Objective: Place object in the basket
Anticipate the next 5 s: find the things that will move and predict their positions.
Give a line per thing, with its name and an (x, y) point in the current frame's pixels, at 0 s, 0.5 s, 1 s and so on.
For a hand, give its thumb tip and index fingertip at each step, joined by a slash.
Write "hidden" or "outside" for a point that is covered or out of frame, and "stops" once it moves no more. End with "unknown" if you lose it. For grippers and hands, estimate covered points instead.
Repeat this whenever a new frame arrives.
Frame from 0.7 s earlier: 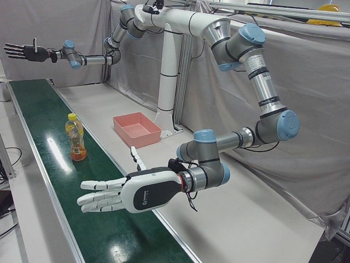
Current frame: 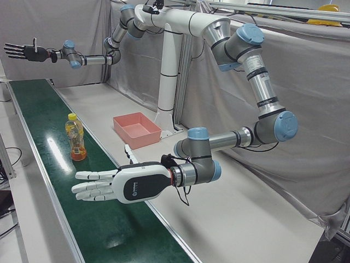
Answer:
yellow-capped drink bottle: (76, 138) (76, 138) (76, 138) (76, 138) (76, 138) (75, 138) (73, 137) (80, 129) (89, 121) (98, 113) (119, 110)
right robot hand: (126, 145)/(76, 175) (120, 139)/(73, 161) (113, 134)/(69, 149) (106, 130)/(63, 145) (98, 127)/(57, 140) (90, 124)/(50, 136) (82, 122)/(44, 133) (87, 115)/(55, 123) (94, 108)/(70, 113) (101, 100)/(84, 102) (122, 99)/(110, 101)

